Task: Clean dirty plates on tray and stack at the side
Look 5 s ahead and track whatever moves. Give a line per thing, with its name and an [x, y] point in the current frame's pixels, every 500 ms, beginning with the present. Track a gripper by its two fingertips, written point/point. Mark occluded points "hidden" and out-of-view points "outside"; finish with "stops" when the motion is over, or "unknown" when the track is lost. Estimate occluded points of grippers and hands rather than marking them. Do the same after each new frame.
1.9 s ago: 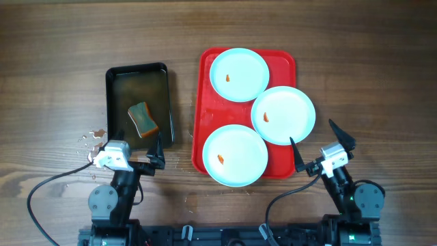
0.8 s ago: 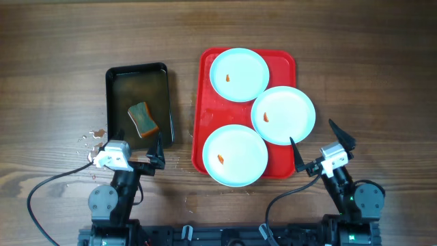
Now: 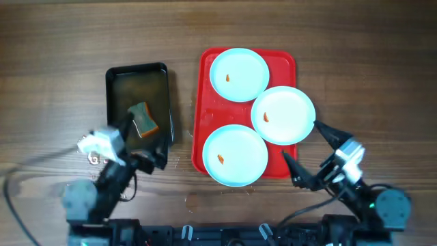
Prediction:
green and orange sponge: [143, 120] [143, 120] [143, 120] [142, 125] [141, 130] [141, 133] [171, 120] [239, 148] [221, 146] [217, 136] [209, 132]
light blue plate: [235, 155] [235, 155] [235, 155] [235, 155] [235, 155] [239, 146] [240, 143] [240, 142] [240, 143] [222, 137] [223, 138]
light blue plate: [283, 115] [283, 115] [283, 115] [283, 115] [283, 115] [290, 109] stops
robot's left gripper: [133, 114]/[167, 126] [132, 101]/[166, 95] [132, 124]/[146, 117] [135, 108]/[136, 108] [132, 126]/[148, 121] [140, 125]/[143, 124] [173, 110]/[173, 110] [241, 141]/[241, 141] [217, 139]/[217, 139] [216, 128]/[217, 128] [209, 125]/[210, 125]
robot's right gripper: [284, 150]/[315, 122] [283, 104]/[305, 99] [258, 133]/[280, 134] [264, 148]/[285, 150] [265, 157]/[269, 158] [270, 146]/[270, 146] [270, 145]/[270, 145] [270, 143]/[270, 143] [271, 145]/[271, 145] [264, 142]/[267, 142] [251, 140]/[253, 140]

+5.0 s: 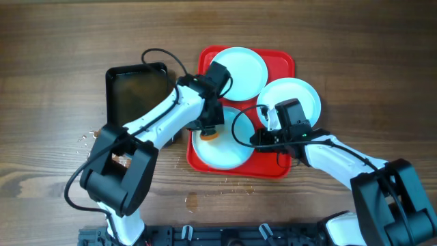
green and orange sponge: [209, 132] [223, 136] [222, 132] [198, 123] [147, 113] [145, 120] stops
light blue plate: [223, 138] [240, 139] [232, 136] [224, 133] [222, 132] [240, 128] [232, 141] [240, 125] [243, 114] [244, 111] [244, 109]
light blue plate: [289, 107] [291, 103] [292, 102] [292, 102] [292, 102] [292, 102] [294, 98] stops
robot's left gripper: [209, 125]/[210, 125] [220, 128]/[220, 128] [228, 137]/[228, 137] [195, 109]/[195, 109] [142, 106]/[144, 105] [130, 109]/[161, 94] stops
robot's right gripper: [251, 140]/[253, 140] [272, 142]/[272, 142] [272, 140]/[272, 140] [273, 140]/[274, 140] [249, 133]/[257, 132] [269, 118]/[270, 118] [262, 122]/[270, 120] [257, 140]/[257, 140] [277, 103]/[277, 103] [268, 101]/[268, 101] [266, 99]/[266, 99]

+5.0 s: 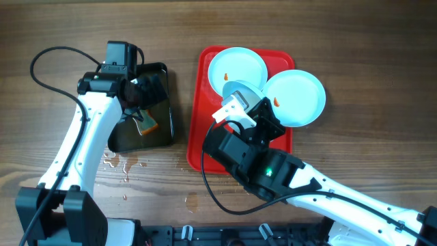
green and orange sponge: [145, 120] [145, 120] [145, 120] [145, 120] [145, 120] [145, 120] [145, 120] [144, 125] [146, 126] [150, 133] [162, 132]
light blue plate: [244, 109] [322, 100] [368, 95] [370, 97] stops
light blue plate: [294, 98] [294, 98] [291, 102] [283, 111] [276, 120] [249, 138] [244, 132] [249, 130] stops
robot's left gripper: [130, 108]/[161, 94] [130, 108]/[161, 94] [131, 108]/[161, 94] [131, 108]/[161, 93] [131, 108]/[161, 93] [131, 108]/[161, 94] [135, 112]/[165, 97] [137, 130]/[151, 122] [135, 124]/[150, 117] [147, 124]/[148, 124] [150, 130]/[150, 130]
robot's right gripper: [266, 99]/[266, 99] [340, 95]/[340, 95] [390, 96]/[395, 104] [319, 97]/[328, 100] [305, 125]/[305, 125] [270, 123]/[282, 125] [273, 133]/[273, 133] [278, 131]/[278, 131] stops

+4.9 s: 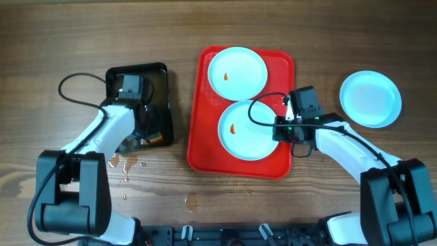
green and orange sponge: [152, 134] [201, 123] [231, 131] [218, 133] [175, 125] [144, 122] stops
light blue plate: [249, 130] [247, 131] [246, 132] [243, 133] [242, 135] [248, 129] [263, 111] [262, 110] [259, 110] [298, 103] [325, 110]
robot's left gripper: [147, 129]/[152, 127] [183, 103]/[183, 103] [246, 131]/[246, 131] [212, 128]/[212, 128] [167, 111]/[167, 111] [135, 120]/[158, 108] [129, 112]/[159, 97] stops
robot's right gripper: [278, 131]/[278, 131] [276, 132]/[277, 132] [276, 131]/[276, 131] [269, 134]/[269, 134] [267, 133]/[274, 133] [278, 121]/[278, 121] [286, 105]/[287, 105] [281, 104]/[281, 104] [277, 99]/[277, 99] [319, 96]/[319, 96] [398, 104]/[401, 108]

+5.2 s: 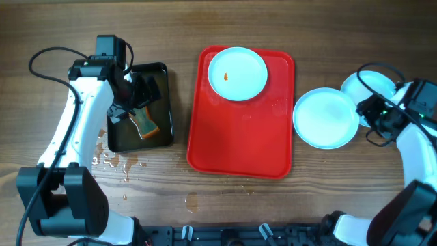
green and orange sponge: [143, 123] [143, 123] [143, 123] [143, 123] [143, 123] [143, 123] [146, 126] [146, 134] [185, 128] [235, 119] [223, 115]
light blue plate: [326, 118] [344, 110] [361, 102] [372, 98] stops
light blue plate: [238, 74] [238, 74] [238, 74] [239, 81] [244, 99] [247, 123] stops
robot's left gripper: [129, 112]/[159, 97] [129, 112]/[159, 97] [129, 112]/[159, 97] [129, 112]/[159, 97] [129, 112]/[159, 97] [130, 111]/[160, 95] [133, 126]/[157, 115] [131, 122]/[146, 115] [148, 117]/[148, 117] [235, 111]/[235, 111] [215, 118]/[215, 118]
robot's right gripper: [360, 105]/[371, 116] [359, 120]/[359, 121] [391, 114]/[396, 122] [269, 78]/[283, 76] [267, 84]/[267, 84] [272, 121]/[283, 122] [274, 126]/[274, 126] [274, 127]/[274, 127] [273, 122]/[274, 122] [274, 121]/[274, 121] [270, 125]/[270, 125]

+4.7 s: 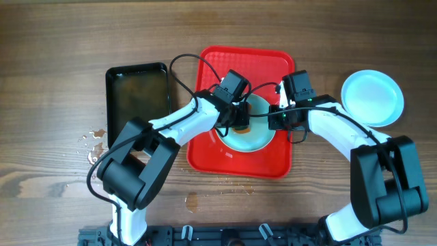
green and orange sponge: [241, 124] [214, 111] [188, 97] [222, 120] [180, 118] [146, 115] [150, 118] [151, 122] stops
light blue plate: [246, 122] [245, 124] [245, 126] [243, 126] [243, 129] [264, 129] [295, 133] [290, 145] [243, 142] [247, 120] [256, 99]
robot's left gripper: [243, 120]/[243, 120] [205, 111]/[205, 111] [164, 90]/[164, 90] [224, 122]/[224, 122] [174, 97]/[174, 97] [145, 110]/[145, 110] [145, 110]/[146, 109] [142, 111]/[150, 108] [131, 116]/[161, 103] stops
robot's right gripper: [274, 121]/[274, 121] [270, 127]/[271, 127] [273, 127]/[274, 127] [273, 127]/[274, 127] [267, 128]/[277, 128] [284, 100]/[285, 100] [276, 90]/[276, 90] [282, 140]/[282, 140] [270, 130]/[281, 131] [282, 105]/[282, 105] [276, 89]/[277, 89]

